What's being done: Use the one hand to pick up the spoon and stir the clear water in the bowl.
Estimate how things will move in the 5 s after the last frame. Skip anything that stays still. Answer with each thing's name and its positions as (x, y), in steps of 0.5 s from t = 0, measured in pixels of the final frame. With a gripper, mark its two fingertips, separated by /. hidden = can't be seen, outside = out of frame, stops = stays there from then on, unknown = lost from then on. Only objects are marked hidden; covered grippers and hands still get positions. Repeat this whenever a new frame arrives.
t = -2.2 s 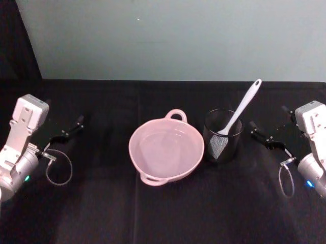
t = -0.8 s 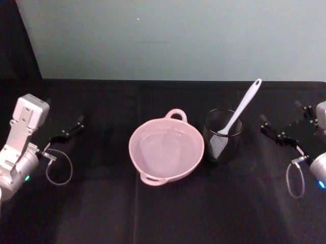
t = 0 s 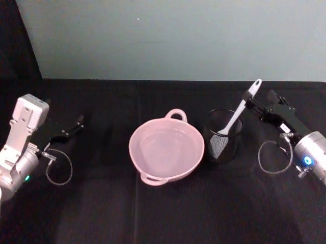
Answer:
white silicone spatula: (234, 120) (234, 120) (234, 119) (234, 118) (234, 108) (233, 94) (231, 86) (230, 79) (229, 79) (214, 76) (175, 93)
robot's right gripper: (244, 95)/(268, 94) (242, 86)/(262, 89) (244, 86)/(258, 89) (250, 87)/(254, 88) (250, 76)/(253, 76) (238, 58)/(242, 56) (234, 40)/(238, 38) (234, 41)/(238, 39) (234, 41)/(238, 39) (220, 36)/(223, 34) (170, 55)/(173, 53)

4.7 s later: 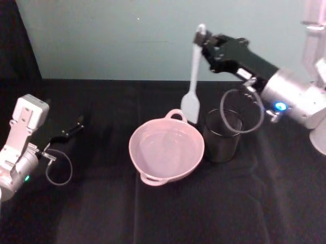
white silicone spatula: (194, 77) (162, 104) (152, 123) (153, 112) (173, 109) (172, 121) (150, 124) (161, 118) (172, 111) (167, 111) (157, 113)
robot's right gripper: (196, 38)/(199, 36) (159, 71)/(162, 69) (146, 93)/(149, 90) (147, 82)/(151, 80) (169, 79)/(172, 76) (168, 91)/(171, 89) (145, 95)/(148, 92) (149, 80)/(152, 78) (169, 76)/(172, 74) (169, 91)/(172, 88) (145, 92)/(148, 90)

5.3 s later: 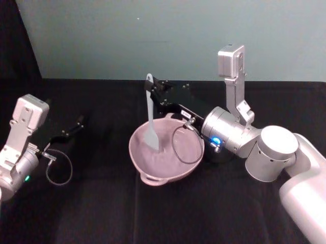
white silicone spatula: (151, 114) (169, 109) (170, 121) (151, 120) (157, 109) (168, 113) (167, 121) (150, 124) (150, 112) (169, 108) (162, 117)
robot's right gripper: (146, 85)/(149, 83) (166, 79)/(169, 77) (167, 91)/(170, 88) (147, 92)/(150, 90) (150, 78)/(153, 76) (171, 79)/(174, 77) (167, 92)/(170, 90) (143, 96)/(146, 93) (143, 82)/(146, 80) (165, 78)/(168, 76) (165, 90)/(169, 88)

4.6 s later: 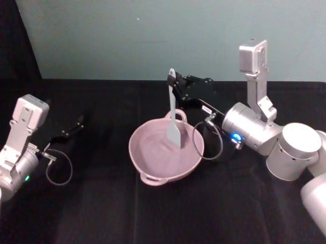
white silicone spatula: (173, 110) (159, 119) (150, 119) (158, 111) (171, 112) (175, 111) (184, 94) (194, 77) (209, 72) (229, 85) (224, 108)
robot's right gripper: (169, 80)/(172, 77) (161, 94)/(164, 91) (141, 90)/(144, 88) (152, 78)/(155, 76) (172, 81)/(176, 79) (164, 85)/(167, 83) (163, 53)/(167, 51) (167, 38)/(171, 36) (227, 30)/(231, 29) (239, 48)/(243, 47) (236, 75)/(239, 75)

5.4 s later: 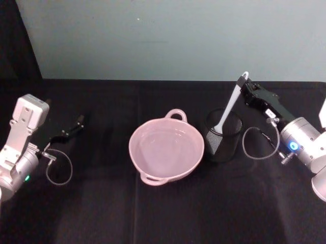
white silicone spatula: (226, 115) (227, 115) (230, 118) (232, 119) (235, 120) stops
robot's right gripper: (239, 81)/(242, 81) (243, 81)/(245, 82) (244, 84)/(247, 85) (240, 86)/(252, 88) (244, 107)/(265, 109) (262, 118)/(285, 119) (246, 116)/(275, 108) (248, 112)/(278, 100) stops

